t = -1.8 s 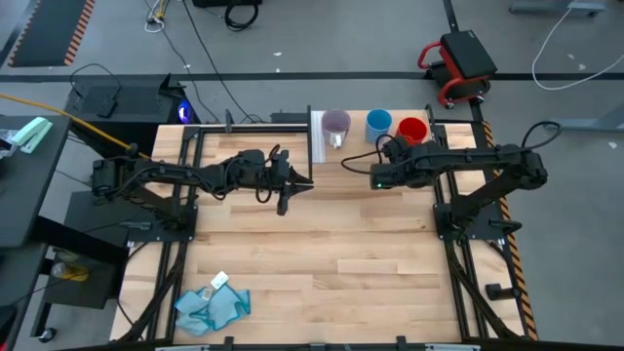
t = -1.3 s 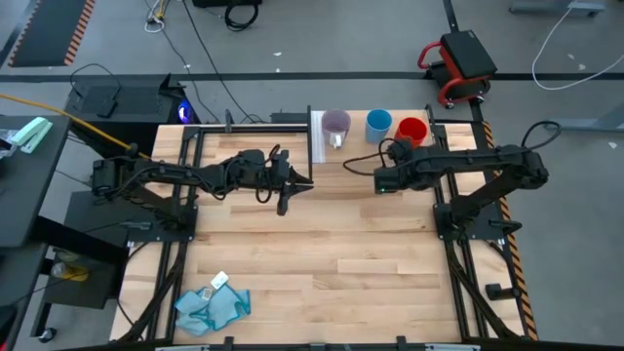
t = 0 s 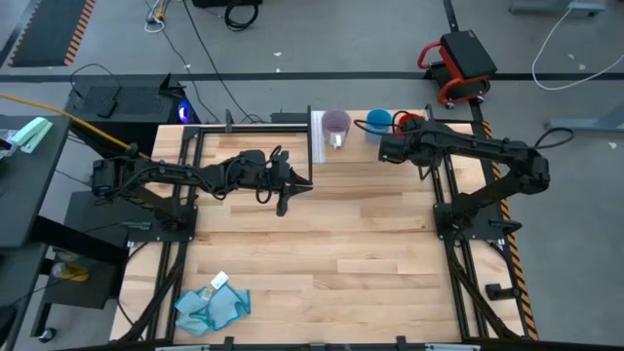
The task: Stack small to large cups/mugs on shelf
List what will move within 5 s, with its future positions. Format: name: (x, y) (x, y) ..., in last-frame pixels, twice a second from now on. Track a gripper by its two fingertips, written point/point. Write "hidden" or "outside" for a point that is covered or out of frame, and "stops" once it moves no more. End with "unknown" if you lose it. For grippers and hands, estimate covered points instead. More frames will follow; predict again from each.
robot's right gripper: (419, 142)/(419, 142) (421, 135)/(421, 135) (422, 132)/(422, 132) (421, 121)/(422, 121) (401, 111)/(401, 111) (399, 118)/(399, 118) (395, 120)/(395, 120) (389, 125)/(389, 125) (396, 118)/(396, 118) (380, 146)/(381, 146) (375, 214)/(375, 214)

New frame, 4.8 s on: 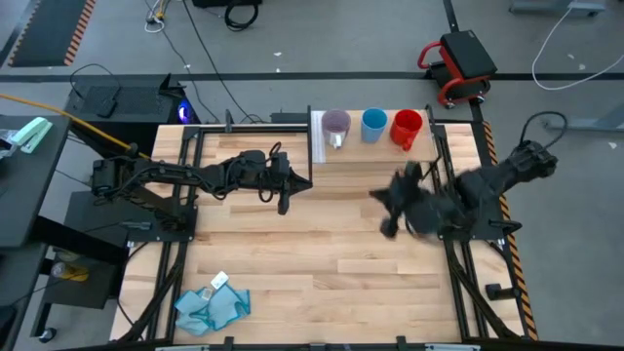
robot's left gripper: (312, 183)/(312, 186) (312, 184)/(312, 186) (310, 227)/(310, 229) (288, 182)/(287, 184) (257, 158)/(256, 161) (219, 159)/(219, 161) (210, 165)/(210, 167) (205, 165)/(205, 168) (213, 168)/(212, 171) (217, 176)/(217, 178) (214, 175)/(214, 178)
robot's right gripper: (370, 191)/(370, 190) (384, 237)/(384, 237) (387, 292)/(387, 291) (433, 257)/(432, 256) (452, 228)/(451, 228) (454, 224)/(453, 223) (449, 232)/(448, 231) (449, 241)/(448, 240) (459, 215)/(458, 214) (452, 214)/(451, 213) (448, 218)/(448, 218)

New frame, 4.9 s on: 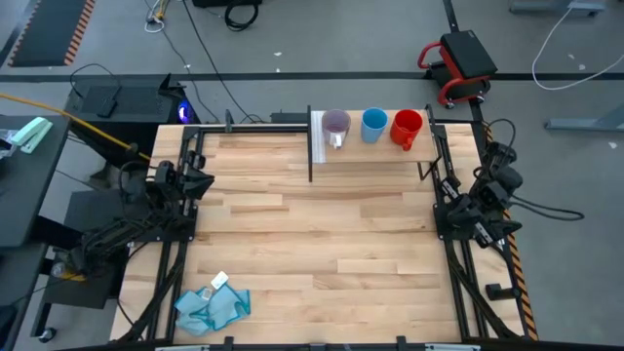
robot's left gripper: (215, 176)/(215, 178) (222, 173)/(222, 176) (226, 173)/(226, 175) (230, 171)/(230, 173) (232, 164)/(233, 166) (236, 168)/(237, 170) stops
robot's right gripper: (450, 218)/(450, 217) (434, 232)/(433, 231) (429, 237)/(428, 236) (411, 207)/(411, 206) (399, 178)/(399, 178) (392, 181)/(392, 181) stops

